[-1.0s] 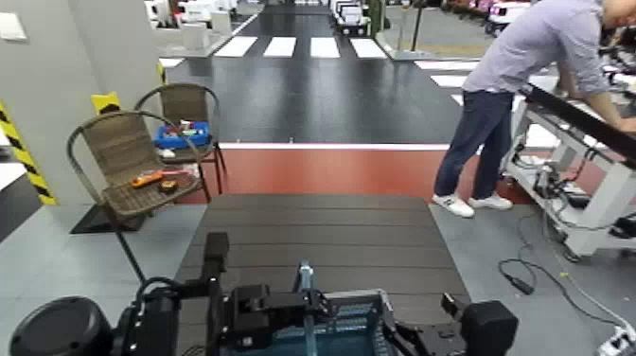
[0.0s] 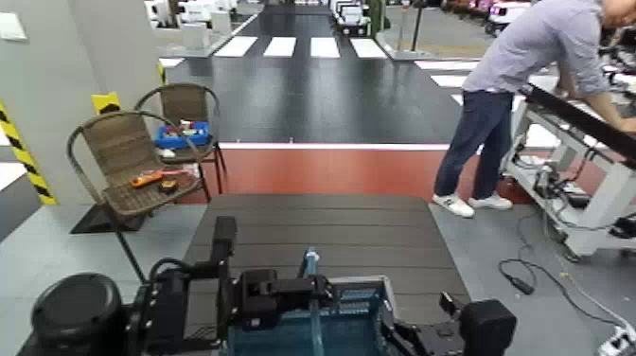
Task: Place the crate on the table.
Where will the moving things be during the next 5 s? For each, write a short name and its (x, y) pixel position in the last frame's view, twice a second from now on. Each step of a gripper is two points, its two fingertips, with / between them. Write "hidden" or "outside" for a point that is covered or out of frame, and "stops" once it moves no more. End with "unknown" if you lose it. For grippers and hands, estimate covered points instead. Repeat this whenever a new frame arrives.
blue crate with handle: (312, 339) (321, 326) (329, 313) (332, 296) (333, 283) (332, 280) (333, 285) stops
robot's left gripper: (335, 293)/(335, 292) (348, 277)/(348, 276) (358, 262)/(359, 262) (361, 239)/(361, 238) (355, 223)/(355, 222) (346, 232)/(349, 228) (333, 245)/(347, 227) (318, 248)/(334, 224) (279, 222)/(298, 207) (232, 243)/(260, 231) (191, 259)/(235, 256)

